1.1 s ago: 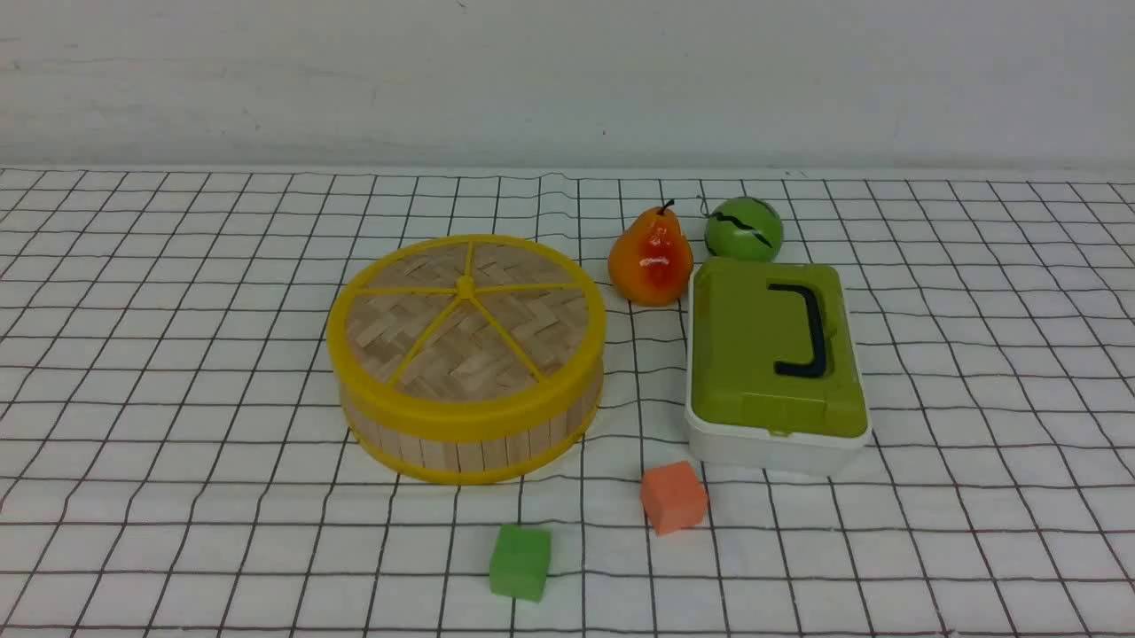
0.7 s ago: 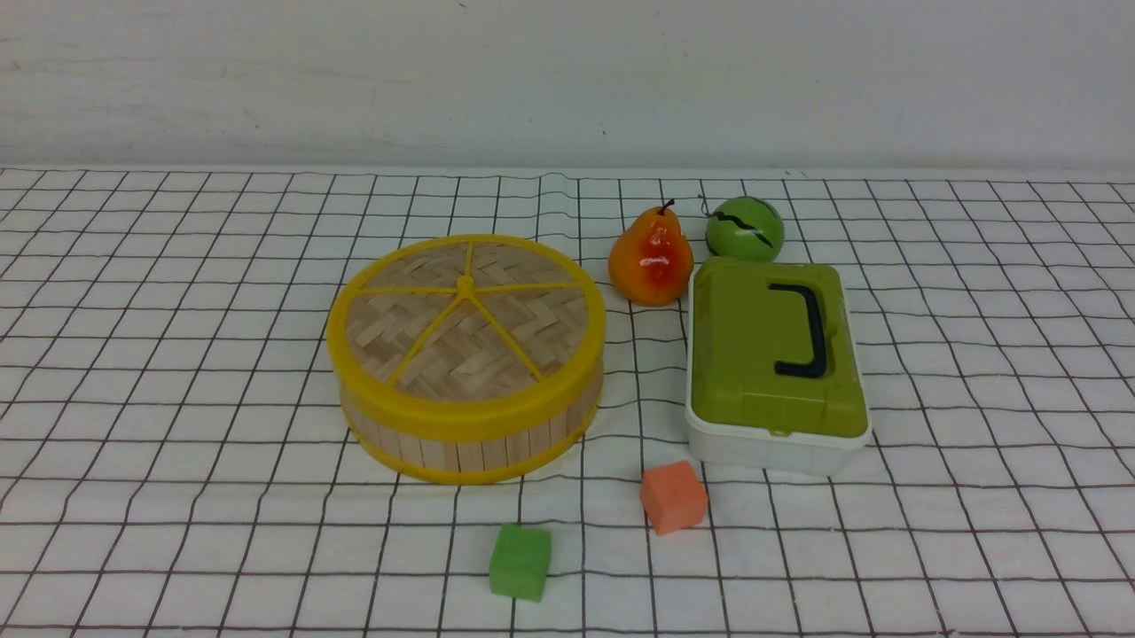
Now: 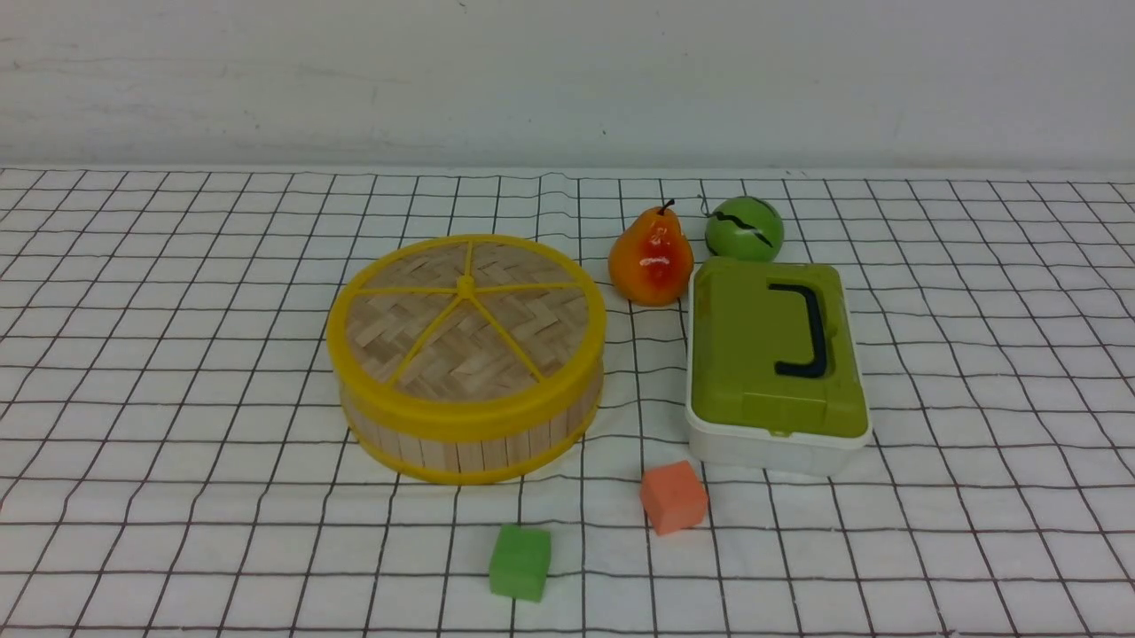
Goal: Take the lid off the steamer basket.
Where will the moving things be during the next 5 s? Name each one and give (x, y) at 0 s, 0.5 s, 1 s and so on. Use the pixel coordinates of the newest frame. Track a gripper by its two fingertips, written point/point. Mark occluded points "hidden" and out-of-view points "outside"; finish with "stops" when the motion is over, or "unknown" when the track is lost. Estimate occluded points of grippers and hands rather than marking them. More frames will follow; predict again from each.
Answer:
yellow-rimmed woven steamer lid: (466, 330) (466, 330) (466, 330) (466, 330) (466, 330) (466, 330) (466, 328) (461, 320) (439, 317) (301, 358) (182, 393)
robot's left gripper: outside outside outside outside (36, 266)/(36, 266) (402, 250)/(402, 250) (447, 252)/(486, 259) (461, 289)/(490, 296) (444, 228)/(460, 232) (129, 203)/(148, 202) (165, 347)/(190, 343)

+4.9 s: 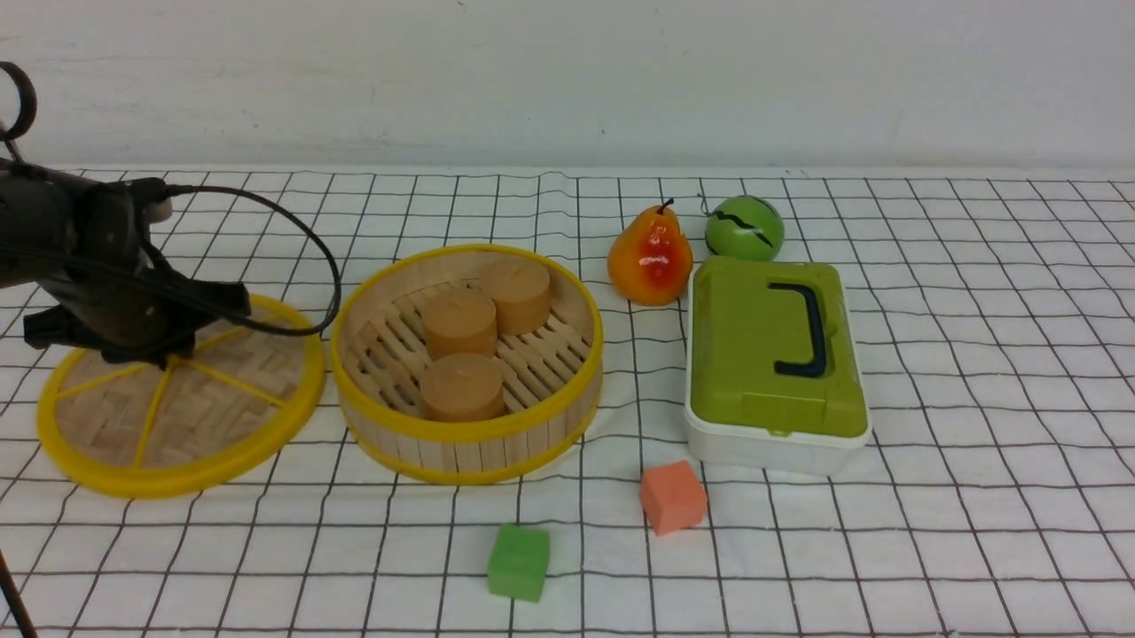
robot's left gripper: (166, 350)/(185, 347) (22, 60)/(56, 56) outside (19, 510)/(19, 510) outside outside stops

